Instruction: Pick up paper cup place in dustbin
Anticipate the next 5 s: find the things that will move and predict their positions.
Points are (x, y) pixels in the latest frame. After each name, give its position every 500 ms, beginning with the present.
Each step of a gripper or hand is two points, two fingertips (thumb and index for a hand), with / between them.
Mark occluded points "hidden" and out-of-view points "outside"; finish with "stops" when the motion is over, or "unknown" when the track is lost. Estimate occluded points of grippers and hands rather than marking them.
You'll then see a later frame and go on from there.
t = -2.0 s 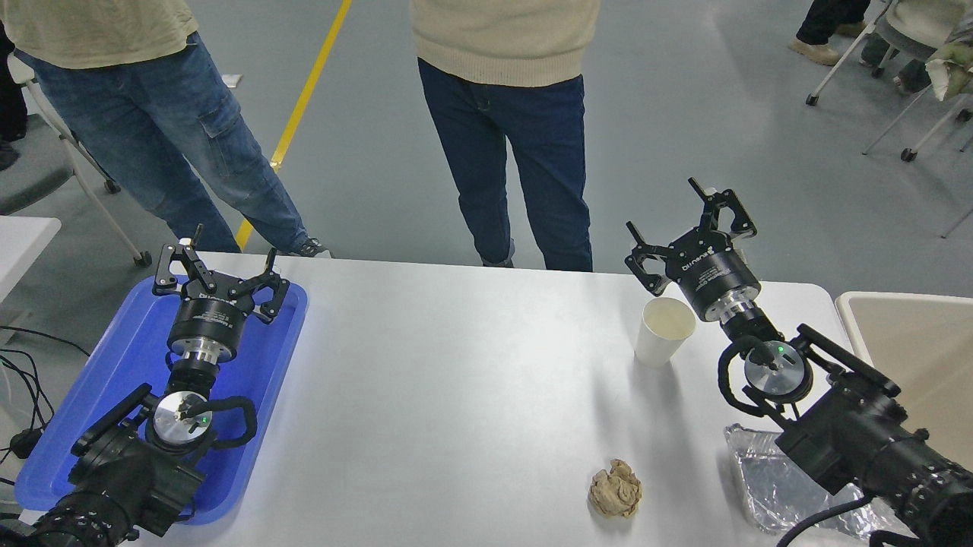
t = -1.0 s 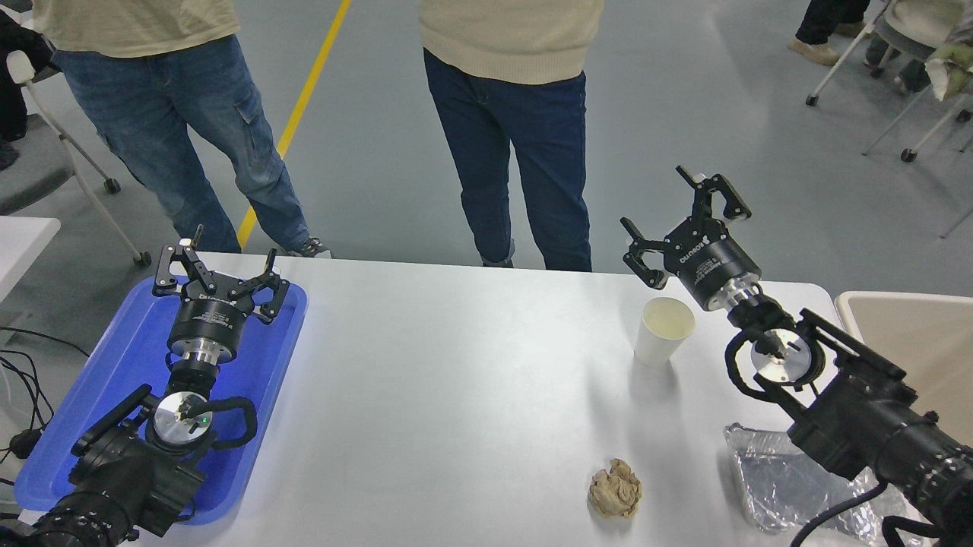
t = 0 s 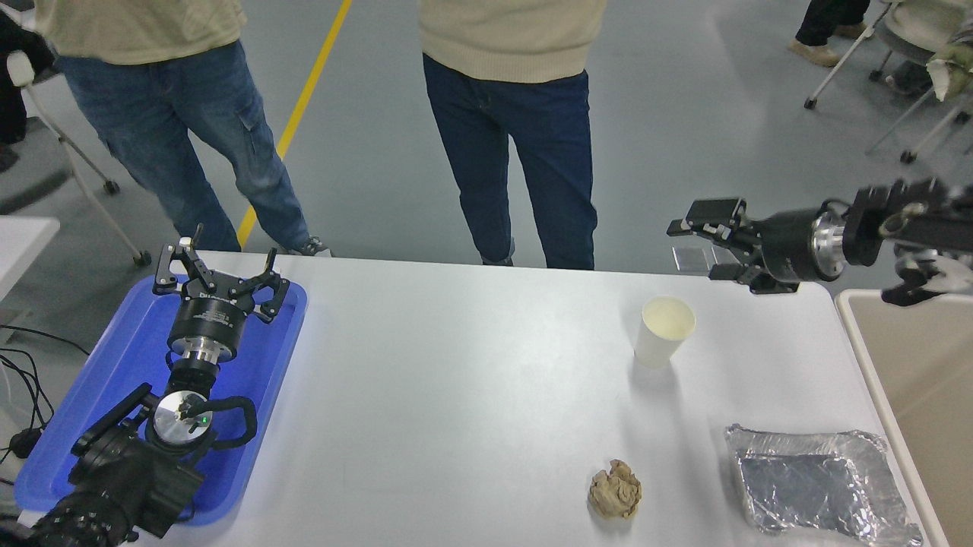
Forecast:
human hand on the left: outside outside outside outside outside outside outside (411, 51)/(413, 63) (416, 34)/(412, 45) (424, 26)/(421, 39) (424, 27)/(424, 42)
human hand on the right: outside outside outside outside outside outside outside (573, 82)/(577, 94) (552, 66)/(549, 78) (547, 59)/(550, 76) (534, 60)/(539, 80)
robot's right gripper: (672, 246)/(713, 285) (709, 310)/(774, 329) (723, 360)/(799, 373) (702, 366)/(781, 383) (705, 333)/(787, 349) (731, 286)/(819, 299) (743, 286)/(834, 296) (730, 252)/(812, 254) (708, 263)/(774, 258) (695, 301)/(753, 296) (675, 322)/(730, 319)

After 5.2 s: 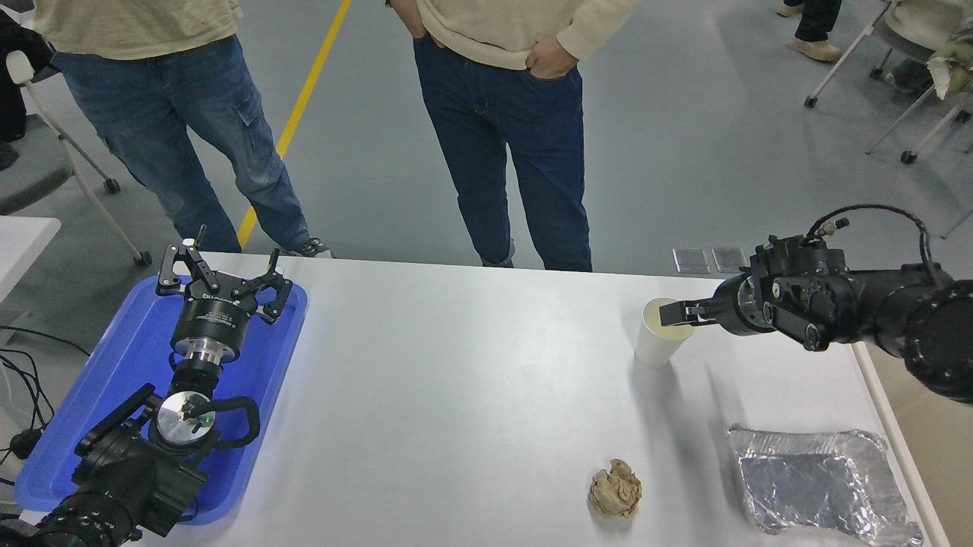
white paper cup: (663, 331) (663, 331) (669, 327) (698, 287) (763, 231) (782, 208) (886, 225) hidden hidden hidden (949, 383)
human hand on the right: (528, 62)/(532, 84) (520, 65)/(525, 87) (516, 71)/(520, 91) (517, 67)/(520, 90) (515, 71)/(519, 94) (512, 74)/(516, 97) (512, 72)/(517, 95) (520, 68)/(525, 92) (530, 64)/(535, 88) (525, 62)/(529, 87) (520, 64)/(525, 88)
robot's right gripper: (672, 325)/(725, 323) (684, 333)/(694, 333) (686, 326)/(686, 326) (725, 278)/(725, 278) (798, 216)/(798, 216) (816, 197)/(816, 197) (922, 215)/(922, 215) outside outside outside (963, 390)/outside

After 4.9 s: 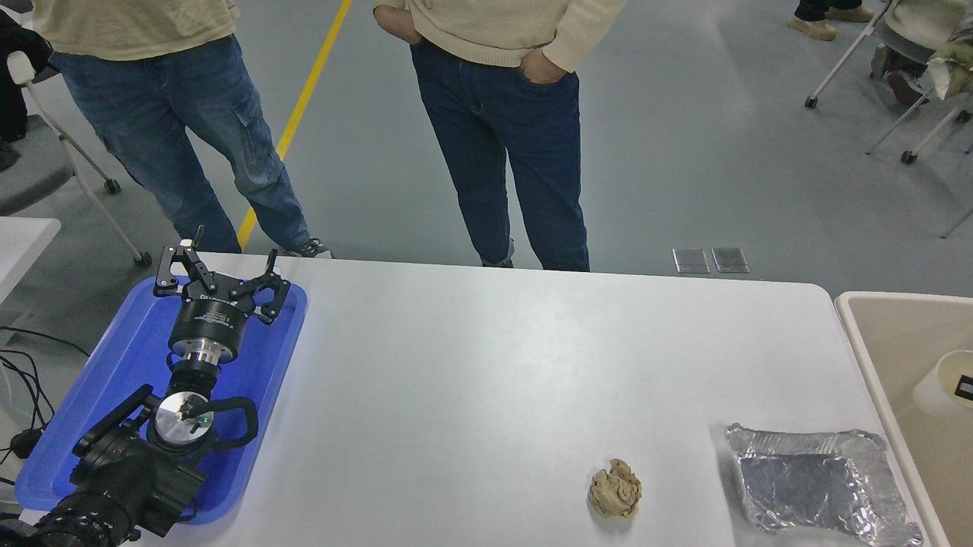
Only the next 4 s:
human hand on the left: (418, 35)/(423, 52) (417, 36)/(423, 53) (417, 37)/(423, 53) (416, 32)/(422, 49) (418, 24)/(424, 39) (443, 11)/(440, 21) (442, 2)/(435, 11) (406, 21)/(401, 31) (385, 56)/(382, 68)
human hand on the right: (520, 64)/(525, 88) (521, 65)/(525, 90) (519, 67)/(524, 90) (516, 65)/(521, 89) (519, 55)/(524, 78) (551, 42)/(558, 54) (573, 45)/(579, 53) (568, 49)/(570, 59) (531, 58)/(531, 70)
robot's right gripper: outside (949, 387)/outside (922, 338)/outside (845, 317)/(907, 338) (795, 334)/(862, 338) (724, 349)/(802, 346) (674, 352)/(756, 358) (651, 336)/(735, 347) (661, 324)/(749, 336)

